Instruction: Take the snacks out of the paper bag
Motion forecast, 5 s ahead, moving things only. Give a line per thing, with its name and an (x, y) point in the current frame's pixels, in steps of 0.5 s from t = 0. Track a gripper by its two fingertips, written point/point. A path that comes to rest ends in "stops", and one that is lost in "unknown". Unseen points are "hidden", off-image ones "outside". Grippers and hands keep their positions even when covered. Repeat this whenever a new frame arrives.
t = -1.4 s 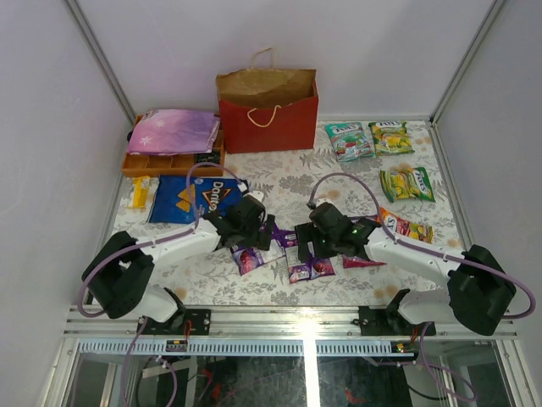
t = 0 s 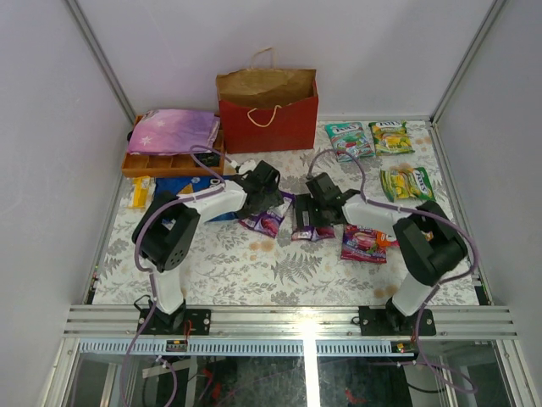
purple snack packet: (266, 212) (263, 199) (261, 193) stops
purple snack packet: (313, 218) (305, 203) (302, 195) stops
Fox's berries candy bag: (364, 237) (364, 237) (364, 237) (364, 237) (357, 230) (347, 212) (348, 200) (348, 189) (349, 186) stops
robot's left gripper: (248, 213)/(273, 203) (252, 203)/(274, 188) (243, 204)/(267, 191) (247, 186)/(274, 182) (243, 205)/(269, 204) (241, 209)/(268, 208) (241, 211)/(268, 211) (240, 215)/(266, 216) (241, 222)/(267, 224) (244, 233)/(269, 235) (249, 237)/(272, 240)
robot's right gripper: (299, 226)/(324, 222) (291, 207)/(315, 204) (293, 197)/(316, 195) (329, 216)/(356, 216) (337, 239)/(364, 240) (321, 214)/(346, 213) (333, 193)/(359, 195) (339, 191)/(361, 193) (363, 171)/(392, 178) (395, 220)/(417, 240) (391, 228)/(412, 246)

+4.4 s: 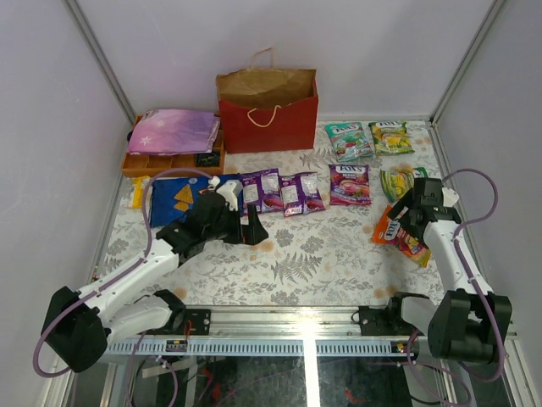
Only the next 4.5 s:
orange Fox's candy bag: (403, 235) (402, 230) (402, 225) (401, 223) (401, 223) (401, 223) (403, 223) (407, 222) (414, 222) (414, 223)
robot's left gripper: (244, 232)/(268, 235) (248, 236)/(271, 239) (255, 241)/(277, 243) (260, 237)/(281, 240) (260, 237)/(281, 240) (259, 237)/(280, 241) (260, 238)/(280, 242) (260, 239)/(280, 243) (258, 241)/(280, 244) (249, 209)/(275, 211)
robot's right gripper: (395, 219)/(418, 239) (392, 229)/(413, 247) (387, 220)/(413, 232) (392, 205)/(421, 215) (396, 220)/(420, 238) (400, 205)/(409, 231) (401, 217)/(406, 239) (403, 217)/(418, 237) (411, 218)/(429, 237) (413, 175)/(436, 196)

